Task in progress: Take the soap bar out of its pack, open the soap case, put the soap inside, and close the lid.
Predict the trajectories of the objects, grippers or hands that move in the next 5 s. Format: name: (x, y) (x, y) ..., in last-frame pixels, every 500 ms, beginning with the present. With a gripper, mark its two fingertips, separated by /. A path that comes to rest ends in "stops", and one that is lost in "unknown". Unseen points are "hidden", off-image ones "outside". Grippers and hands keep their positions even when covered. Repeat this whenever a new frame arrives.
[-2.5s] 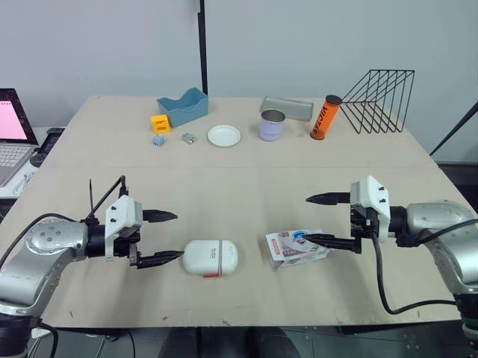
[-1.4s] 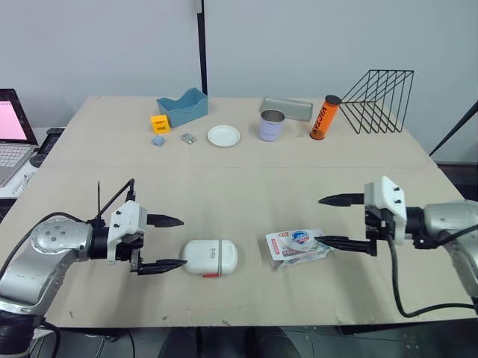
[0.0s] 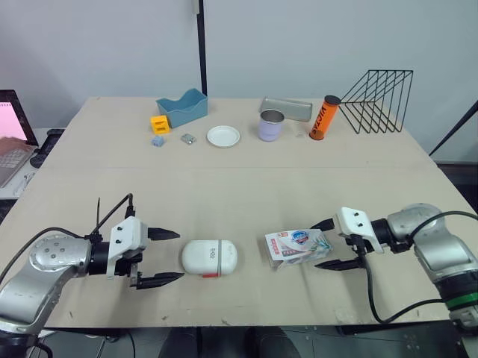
printed cardboard soap pack: (298, 248) (298, 248) (298, 248) (307, 248) (315, 248) (330, 240) (334, 256) (340, 245) (341, 245) (368, 229) (376, 198)
pink soap bar: hidden hidden hidden hidden (304, 251) hidden (323, 266) (319, 243) (305, 247) (301, 248) (300, 248)
left gripper: (181, 236)/(184, 274) (181, 236)/(184, 274) (180, 236)/(184, 275) (181, 234)/(185, 273) (183, 231)/(186, 271) stops
right gripper: (308, 229)/(314, 266) (310, 230)/(314, 268) (305, 230)/(309, 259) (317, 235)/(319, 258) (329, 239)/(329, 257) (345, 229)/(346, 247) (349, 242)/(352, 261) (357, 234)/(358, 252) (357, 233)/(359, 251) (386, 220)/(384, 237) (389, 196)/(385, 210)

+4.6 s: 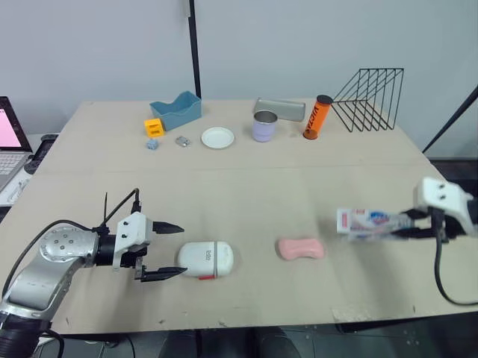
printed cardboard soap pack: (374, 225) (377, 191) (376, 184) stops
white soap case body with red tab: (199, 260) (199, 260) (198, 260) (197, 260) (197, 262) (197, 260) (197, 256) (196, 250) (193, 239) (205, 235) (210, 233)
white soap case lid: (226, 260) (226, 260) (225, 260) (224, 260) (224, 260) (224, 257) (224, 253) (224, 247) (222, 235) (234, 232) (238, 230)
left gripper: (184, 230)/(187, 268) (186, 229)/(190, 267) (188, 230)/(190, 268) (191, 236)/(193, 274) (196, 243)/(197, 280) (199, 243)/(199, 279) (199, 240)/(201, 274) (199, 234)/(201, 268) (196, 222)/(198, 257) (207, 219)/(210, 254) (212, 217)/(215, 252)
right gripper: (393, 216)/(390, 233) (388, 191)/(384, 204) (355, 178)/(350, 210) (306, 208)/(310, 248) (294, 216)/(299, 257) (294, 215)/(298, 256) (293, 211)/(296, 251) (282, 208)/(283, 239) (242, 211)/(239, 213) (231, 229)/(228, 228) (228, 231)/(225, 229)

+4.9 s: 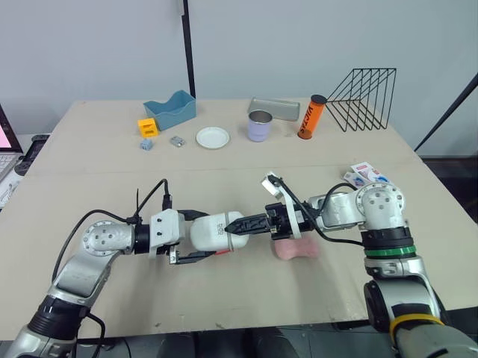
white soap case body with red tab: (211, 233) (208, 233) (208, 235) (205, 241) (203, 245) (203, 244) (202, 243) (201, 246) (215, 245) (217, 245) (209, 247)
white soap case lid: (238, 230) (237, 230) (272, 228) (311, 202) (360, 226) (335, 223) stops
grey ribbed soap tray: hidden hidden (221, 234) (213, 241) (210, 245) (210, 244) (208, 243) (209, 246) (225, 246) (230, 248) (239, 250)
left gripper: (213, 217)/(216, 252) (211, 217)/(213, 252) (209, 219)/(212, 253) (206, 225)/(208, 260) (204, 229)/(206, 263) (204, 228)/(207, 263) (203, 227)/(205, 262) (203, 231)/(204, 264) (217, 230)/(216, 262) (218, 230)/(217, 262) (212, 232)/(209, 263)
right gripper: (228, 231)/(224, 229) (231, 231)/(228, 228) (265, 229)/(263, 227) (303, 202)/(301, 200) (357, 226)/(354, 224) (360, 215)/(355, 219) (322, 192)/(312, 219) (294, 208)/(294, 247) (291, 214)/(290, 251) stops

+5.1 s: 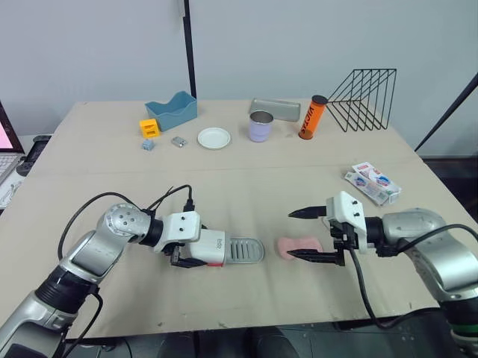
white soap case body with red tab: (208, 247) (184, 244) (175, 249) (174, 251) stops
left gripper: (210, 232)/(208, 263) (187, 229)/(184, 261) (177, 234)/(176, 266) (176, 236)/(174, 271) (174, 234)/(173, 270) (172, 233)/(171, 268) (183, 225)/(184, 262) (204, 218)/(208, 259) (208, 218)/(213, 259) stops
right gripper: (288, 216)/(286, 252) (287, 216)/(285, 252) (284, 216)/(284, 252) (284, 216)/(284, 252) (283, 216)/(283, 252) (282, 216)/(282, 252) (289, 215)/(289, 251) (300, 213)/(300, 249) (302, 221)/(302, 252) (301, 230)/(301, 257) (300, 236)/(300, 259)

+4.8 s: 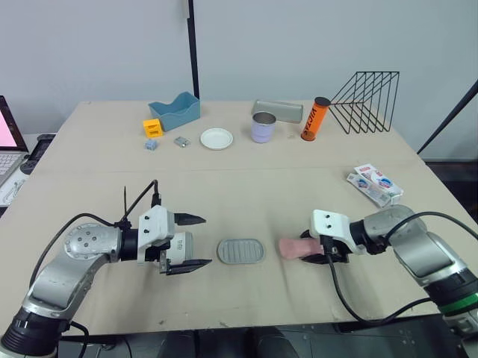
pink soap bar: (301, 248) (301, 248) (301, 248) (282, 227) (249, 230) (244, 241) (239, 250) (240, 251) (239, 249) stops
left gripper: (206, 221)/(212, 260) (205, 220)/(211, 260) (205, 219)/(211, 259) (187, 219)/(193, 257) (178, 223)/(183, 261) (175, 225)/(181, 263) (172, 227)/(177, 265) (172, 229)/(176, 268) (172, 228)/(176, 268) (172, 228)/(176, 267) (173, 223)/(178, 261)
right gripper: (300, 236)/(300, 260) (300, 236)/(300, 259) (300, 236)/(300, 258) (280, 215)/(282, 239) (250, 219)/(250, 242) (246, 230)/(246, 253) (241, 238)/(241, 261) (240, 239)/(241, 262) (239, 234)/(241, 267) (244, 226)/(244, 260) (255, 229)/(257, 264)

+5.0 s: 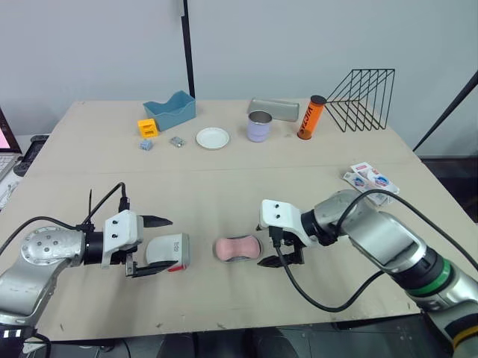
pink soap bar: (238, 248) (239, 248) (239, 248) (239, 248) (239, 248) (239, 248) (239, 248) (239, 248) (239, 248) (239, 249) (248, 246)
white soap case body with red tab: (168, 252) (169, 252) (170, 252) (170, 253) (171, 254) (173, 252) (176, 250) stops
grey ribbed soap tray: (238, 250) (240, 250) (240, 250) (240, 250) (240, 250) (240, 250) (238, 250) (238, 250) (237, 250) (239, 251) (249, 249)
left gripper: (173, 223)/(178, 261) (163, 227)/(170, 263) (164, 233)/(167, 269) (170, 236)/(170, 270) (172, 239)/(172, 271) (174, 236)/(174, 270) (177, 234)/(177, 269) (180, 235)/(180, 270) stops
right gripper: (255, 229)/(257, 264) (249, 225)/(257, 266) (242, 223)/(249, 267) (246, 228)/(252, 271) (249, 228)/(254, 271) (246, 224)/(248, 261) (246, 225)/(248, 260) (246, 231)/(248, 264) (245, 234)/(247, 266) (246, 238)/(248, 262) (255, 236)/(257, 260)

